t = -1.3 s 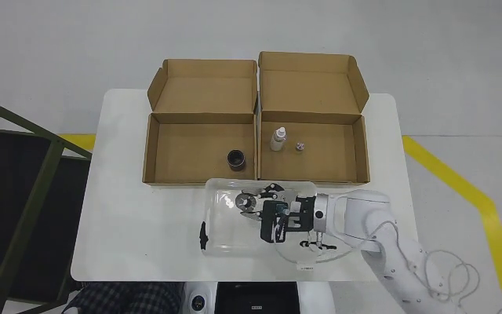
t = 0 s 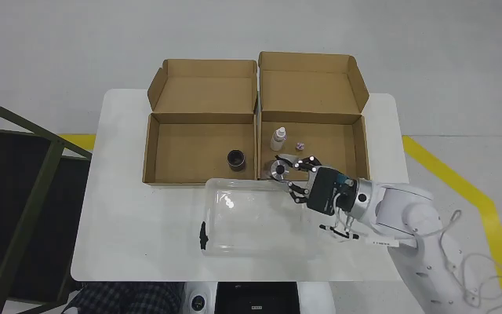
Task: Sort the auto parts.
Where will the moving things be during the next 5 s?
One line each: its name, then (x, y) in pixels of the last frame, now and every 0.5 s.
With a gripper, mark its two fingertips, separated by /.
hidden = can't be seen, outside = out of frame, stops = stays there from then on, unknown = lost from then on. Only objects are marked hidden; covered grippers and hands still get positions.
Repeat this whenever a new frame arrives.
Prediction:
silver metal cylindrical part: (278, 170) (257, 163) (236, 155) hidden hidden hidden hidden hidden (232, 139) stops
robot's right gripper: (268, 178)/(274, 161) (257, 173)/(262, 157) (231, 162)/(236, 147) (218, 149)/(222, 136) (225, 139)/(231, 128) (229, 142)/(235, 131) (228, 143)/(235, 128) (215, 144)/(222, 126) (229, 167)/(247, 129) (276, 178)/(310, 129) (330, 180)/(372, 145)

